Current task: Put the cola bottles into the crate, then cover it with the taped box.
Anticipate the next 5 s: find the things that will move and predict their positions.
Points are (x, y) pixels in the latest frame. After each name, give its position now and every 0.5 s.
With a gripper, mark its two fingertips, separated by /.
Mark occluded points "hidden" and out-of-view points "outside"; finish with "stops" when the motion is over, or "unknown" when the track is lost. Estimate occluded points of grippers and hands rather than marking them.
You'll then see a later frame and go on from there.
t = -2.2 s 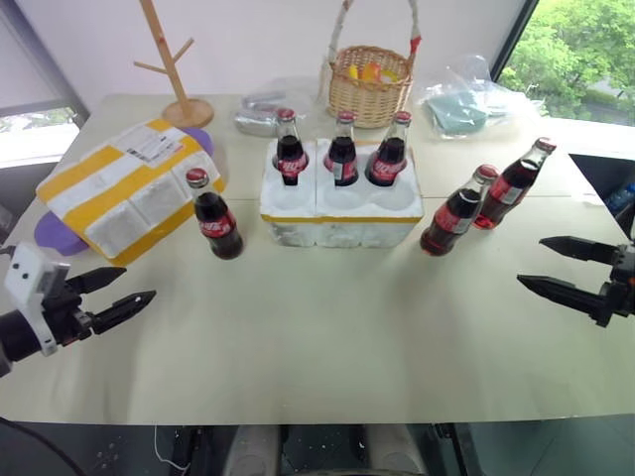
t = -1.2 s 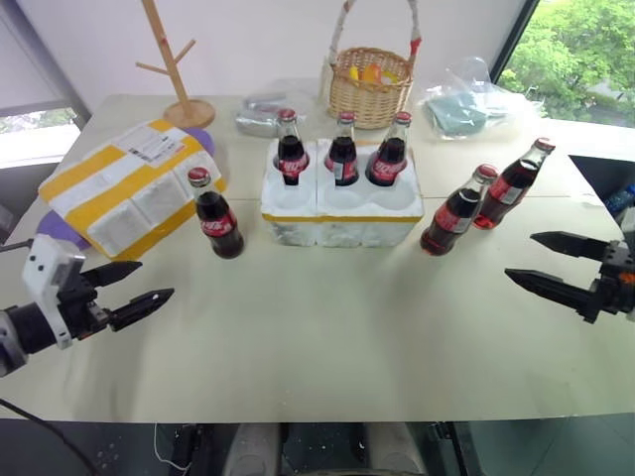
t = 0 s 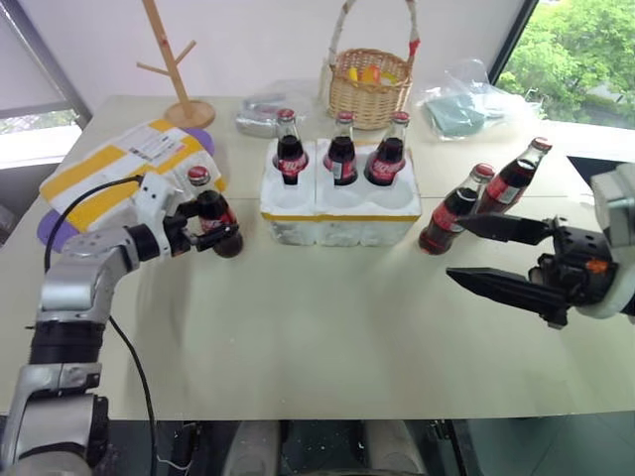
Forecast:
glass cola bottle: (215, 217) (211, 216) (234, 100) (273, 118) (283, 146) (285, 167) (288, 187) stops
glass cola bottle: (454, 213) (454, 213) (454, 213) (454, 213) (454, 213) (454, 213) (454, 213) (454, 213) (455, 213) (456, 209) (461, 185)
left gripper: (210, 201)/(239, 227) (218, 204)/(243, 225) (256, 103)/(279, 123) (289, 119)/(308, 143) (290, 134)/(308, 161) (283, 138)/(301, 169) (277, 143)/(295, 177) (278, 177)/(294, 214) (291, 216)/(307, 255) stops
right gripper: (455, 221)/(446, 271) (457, 217)/(446, 265) (460, 220)/(445, 263) (468, 228)/(446, 268) (475, 228)/(449, 265) (481, 226)/(453, 261) (487, 224)/(456, 257) (490, 224)/(453, 242) (480, 219)/(440, 228) (472, 206)/(435, 215) (468, 177)/(432, 185)

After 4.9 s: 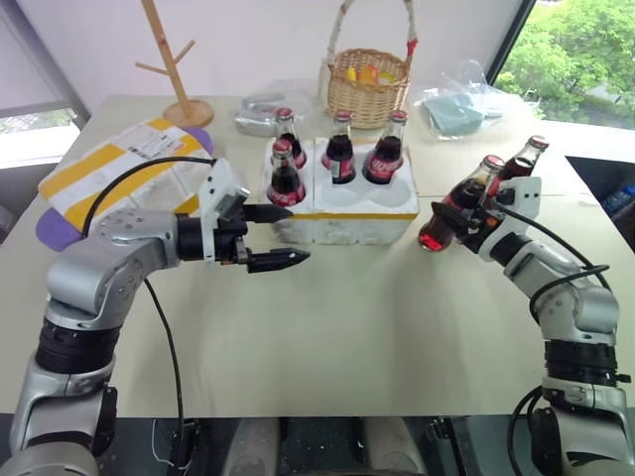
glass cola bottle: (457, 206) (435, 141) (370, 146) (350, 159) (346, 171) (343, 183) stops
glass cola bottle: (510, 184) (510, 184) (510, 184) (510, 184) (510, 184) (510, 184) (510, 184) (510, 184) (511, 175) (515, 143) (408, 126)
left gripper: (294, 213)/(311, 255) (292, 205)/(311, 245) (285, 190)/(309, 227) (286, 186)/(311, 221) (296, 186)/(319, 222) (306, 186)/(327, 223) (311, 183)/(331, 222) (301, 181)/(324, 219) (298, 177)/(321, 215) (303, 180)/(325, 220) (305, 181)/(327, 221)
right gripper: (465, 196)/(432, 204) (438, 138)/(401, 147) (373, 144)/(339, 156) (385, 166)/(348, 176) (459, 196)/(415, 199) (533, 225)/(483, 222) (558, 202)/(509, 198) (534, 184)/(492, 184) (515, 169)/(482, 171) (518, 142)/(485, 144) (413, 126)/(377, 133)

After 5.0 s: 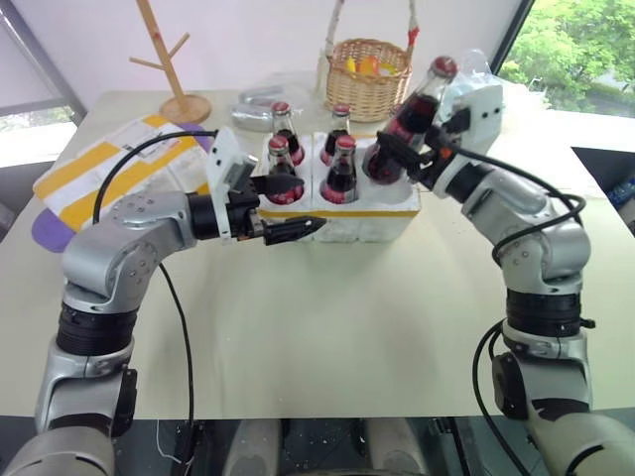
glass cola bottle: (408, 126) (403, 150) (395, 170) (392, 186) stops
white foam box with yellow tape: (132, 188) (132, 188) (132, 188) (132, 188) (132, 188) (132, 188) (131, 187) (129, 183) (140, 123) (214, 47) (330, 63)
left gripper: (305, 181)/(327, 221) (301, 184)/(323, 222) (301, 181)/(324, 220) (296, 179)/(319, 218) (157, 190)/(193, 231) (40, 241)/(83, 275) (52, 224)/(80, 250) (65, 217)/(76, 234) (65, 157)/(72, 169) (116, 73)/(122, 87) (225, 61)/(226, 80)
right gripper: (413, 126)/(377, 133) (409, 149)/(374, 159) (400, 171)/(368, 181) (406, 175)/(371, 195) (468, 150)/(440, 181) (430, 178)/(413, 219) (440, 167)/(419, 209) (450, 161)/(425, 203) (456, 166)/(431, 206) (463, 170)/(436, 207) (466, 174)/(437, 210)

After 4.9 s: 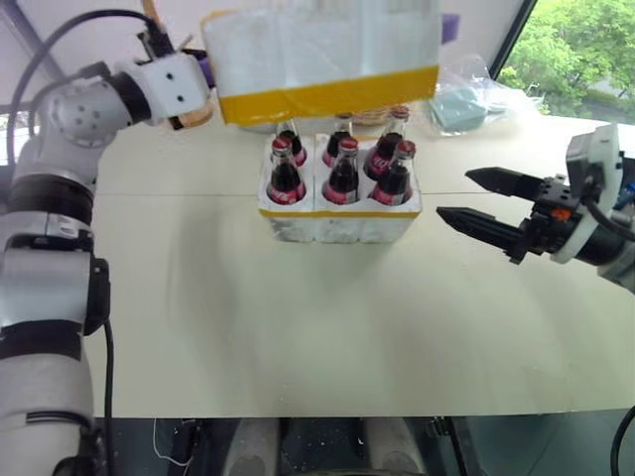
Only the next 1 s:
white foam box with yellow tape: (324, 52) (352, 109) (345, 145)
left gripper: (218, 56)/(220, 75) (252, 80)/(250, 100) (249, 93)/(241, 150)
right gripper: (464, 174)/(436, 209) (475, 177)/(443, 212) (477, 172)/(443, 206)

